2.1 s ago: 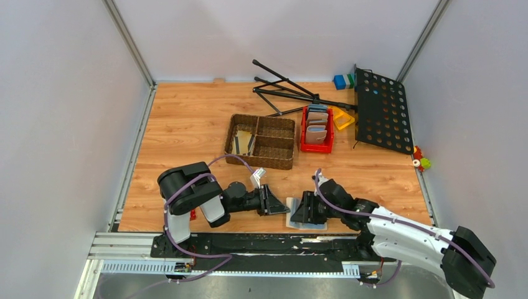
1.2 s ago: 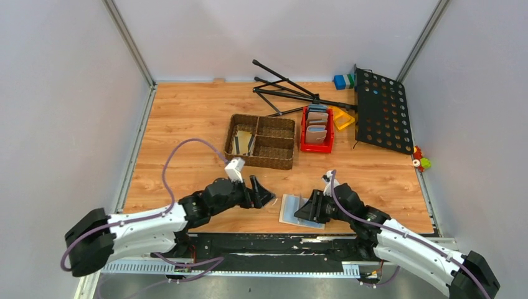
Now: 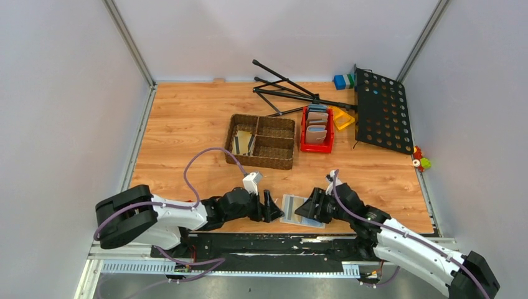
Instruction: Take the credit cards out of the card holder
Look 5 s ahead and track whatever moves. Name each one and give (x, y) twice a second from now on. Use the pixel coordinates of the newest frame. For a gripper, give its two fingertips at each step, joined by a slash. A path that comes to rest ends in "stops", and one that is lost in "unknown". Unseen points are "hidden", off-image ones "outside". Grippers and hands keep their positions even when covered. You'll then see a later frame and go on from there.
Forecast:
beige card holder: (303, 211) (303, 211) (303, 211) (291, 206) (283, 202) stops
gold credit card: (295, 209) (295, 210) (295, 210) (285, 203) (278, 200) stops
robot's left gripper: (271, 211)/(284, 213) (275, 213)/(287, 214) (274, 212)/(286, 213) (270, 209)/(282, 209) (261, 205)/(273, 205) (262, 205)/(274, 206) (264, 202)/(269, 202) (266, 205)/(268, 205) stops
robot's right gripper: (296, 212)/(305, 215) (303, 198)/(323, 203) (314, 218)/(335, 222) (303, 211)/(308, 212) (301, 210)/(301, 210) (300, 209)/(300, 209) (299, 209)/(300, 209) (298, 209)/(299, 209) (297, 209)/(298, 209) (293, 207)/(301, 208) (282, 199)/(294, 198)

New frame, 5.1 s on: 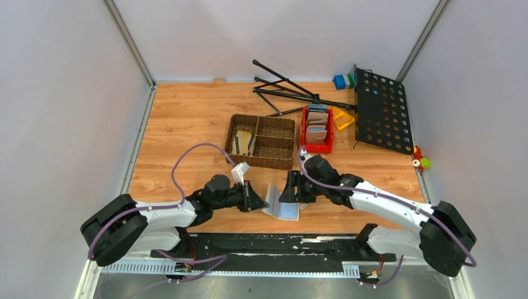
beige card holder: (281, 203) (281, 203) (281, 204) (281, 204) (281, 204) (280, 204) (279, 204) (278, 200) (275, 194) (274, 187) (273, 181)
gold credit card: (275, 201) hidden hidden hidden hidden (285, 205) (285, 205) (284, 201) (282, 194) (282, 187) (284, 180)
robot's left gripper: (268, 204)/(268, 204) (269, 205)/(269, 205) (269, 205)/(269, 205) (268, 205)/(268, 205) (268, 205)/(268, 205) (266, 206)/(272, 206) (266, 208)/(273, 209) (271, 206)/(271, 206) (270, 198)/(270, 198) (267, 192)/(267, 192) (268, 186)/(268, 186)
robot's right gripper: (280, 200)/(292, 200) (272, 201)/(285, 202) (270, 208)/(284, 208) (273, 209)/(283, 209) (283, 210)/(287, 210) (286, 211)/(287, 211) (285, 211)/(286, 211) (282, 209)/(297, 210) (289, 208)/(306, 211) (286, 203)/(298, 209) (284, 188)/(292, 198)

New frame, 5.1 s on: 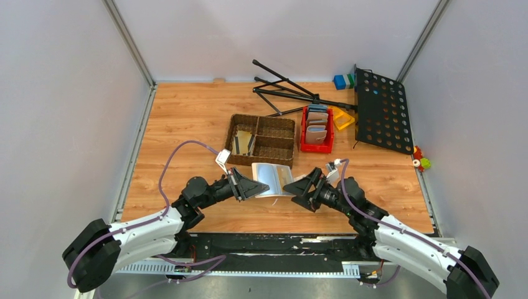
robot's left gripper: (268, 186)/(268, 186) (269, 185)/(269, 185) (269, 185)/(269, 185) (264, 186)/(267, 186) (251, 185)/(258, 185) (270, 191)/(272, 191) (253, 186)/(258, 185) (273, 192)/(275, 193) (274, 190)/(276, 190) stops
robot's right gripper: (284, 187)/(292, 198) (286, 180)/(289, 188) (291, 181)/(291, 184) (291, 185)/(292, 186) (290, 187)/(291, 188) (287, 188)/(287, 188) (289, 188)/(289, 189) (288, 190)/(289, 190) (286, 188)/(287, 188) stops

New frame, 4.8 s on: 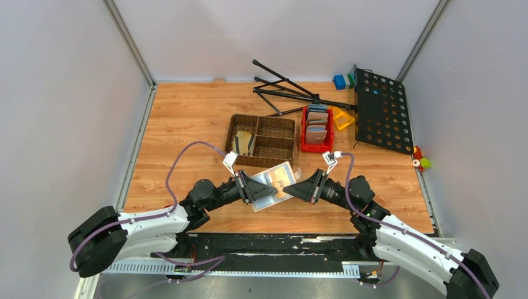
beige card holder: (274, 186) (275, 185) (276, 184) (277, 186) (277, 186) (283, 183) (293, 186) (295, 189) (296, 190) (299, 198) (299, 200)
gold credit card: (280, 183) (282, 183) (283, 183) (280, 185) (278, 186) (267, 180) (249, 158) (242, 143) (243, 142) (242, 145) hidden
robot's left gripper: (276, 189)/(277, 189) (276, 189)/(276, 189) (272, 191)/(272, 191) (278, 193)/(278, 193) (277, 191)/(277, 191) (265, 188)/(265, 188) (245, 157)/(245, 157) (239, 146)/(239, 146) (239, 143)/(239, 143) (230, 142)/(241, 142) (228, 146)/(246, 148)
robot's right gripper: (284, 189)/(284, 189) (284, 189)/(285, 189) (289, 188)/(289, 188) (286, 191)/(286, 191) (290, 188)/(291, 189) (295, 187)/(296, 187) (303, 190)/(303, 191) (304, 193)/(305, 193) (304, 193)/(305, 194) (307, 200)/(308, 200) (316, 199)/(317, 200)

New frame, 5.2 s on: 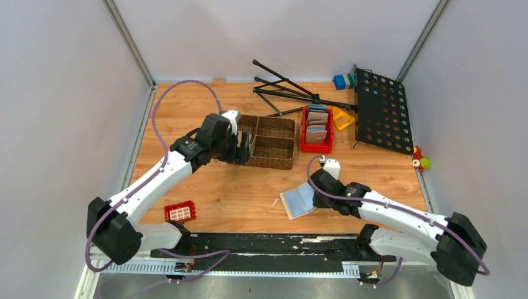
beige card holder: (299, 200) (292, 204) (285, 207) (274, 205) (273, 203) stops
robot's left gripper: (232, 154)/(250, 157) (244, 182)/(260, 185) (258, 201)/(263, 202) (260, 207)/(262, 208) (261, 207)/(263, 207) (249, 201)/(250, 201) (263, 199)/(264, 199) (265, 202)/(265, 202) (266, 201)/(267, 201) (265, 197)/(266, 197) (223, 171)/(244, 173)
robot's right gripper: (315, 199)/(316, 199) (310, 201)/(311, 201) (293, 206)/(298, 204) (276, 213)/(286, 208) (264, 209)/(279, 202) (266, 206)/(278, 202) (279, 197)/(279, 197) (281, 199)/(282, 199) (282, 210)/(282, 210) (284, 205)/(285, 205) (305, 169)/(329, 167)

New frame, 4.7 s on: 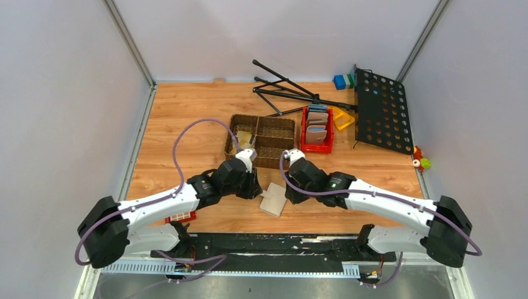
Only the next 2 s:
robot's left gripper: (258, 189)/(261, 190) (214, 164)/(237, 167) (182, 155)/(206, 154) (172, 158)/(194, 155) (178, 148)/(199, 147)
robot's right gripper: (287, 195)/(288, 194) (317, 159)/(344, 159) (346, 148)/(372, 153) (349, 151)/(374, 154) (347, 148)/(371, 150)

